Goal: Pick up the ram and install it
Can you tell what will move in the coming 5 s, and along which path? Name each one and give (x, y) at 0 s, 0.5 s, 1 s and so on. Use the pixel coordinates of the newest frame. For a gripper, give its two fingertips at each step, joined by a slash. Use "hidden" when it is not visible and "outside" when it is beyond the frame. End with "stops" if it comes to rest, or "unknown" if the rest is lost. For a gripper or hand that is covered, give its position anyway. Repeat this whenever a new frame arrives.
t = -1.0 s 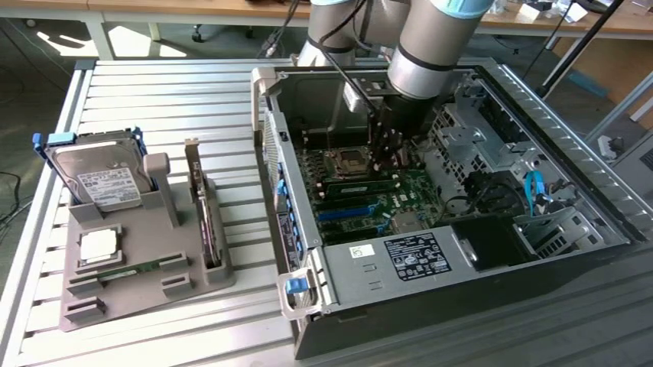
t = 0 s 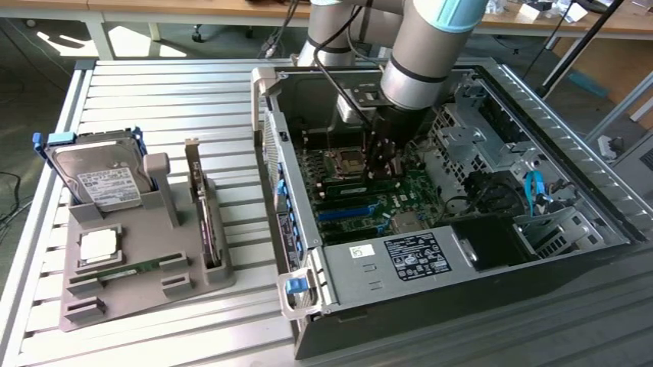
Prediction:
gripper: (367, 180)/(367, 180) (365, 183)/(366, 184) (365, 184)/(366, 184) (367, 180)/(367, 180) (370, 171)/(370, 171) (376, 157)/(376, 157) stops

